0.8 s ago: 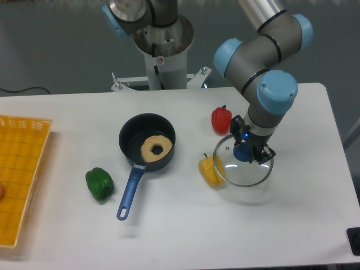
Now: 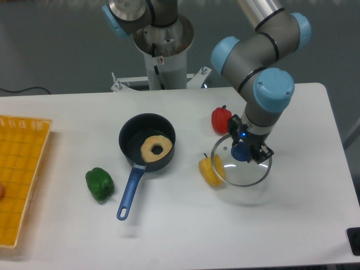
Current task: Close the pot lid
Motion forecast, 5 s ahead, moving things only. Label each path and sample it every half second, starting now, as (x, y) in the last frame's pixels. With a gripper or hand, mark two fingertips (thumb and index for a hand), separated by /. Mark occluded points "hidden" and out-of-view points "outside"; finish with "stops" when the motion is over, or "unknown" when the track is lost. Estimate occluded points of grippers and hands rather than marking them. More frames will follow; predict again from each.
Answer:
glass pot lid with blue knob: (241, 160) (226, 160) (206, 155) (186, 150) (169, 146) (159, 144) (152, 140) (150, 139) stops
gripper: (250, 159)/(238, 146) (234, 159)/(221, 146) (214, 156)/(202, 143) (191, 151)/(180, 137) (175, 146)/(164, 132) (163, 145)/(153, 131) (156, 140)/(147, 127) (152, 138)/(143, 125) stops

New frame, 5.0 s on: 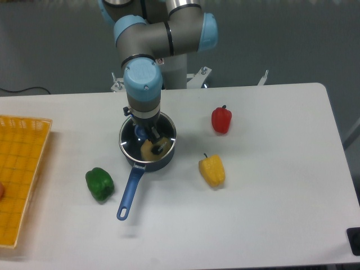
human hand: outside outside outside outside outside outside outside outside outside (67, 267)/(80, 257) (135, 137)/(148, 117)
gripper: (151, 138)/(142, 124) (151, 137)/(142, 123) (150, 137)/(142, 123) (151, 137)/(142, 123) (151, 138)/(142, 124) (151, 139)/(142, 124) (153, 140)/(141, 121) (155, 141)/(140, 118) (194, 141)/(175, 119) (250, 129)/(230, 105) (288, 111)/(271, 88)

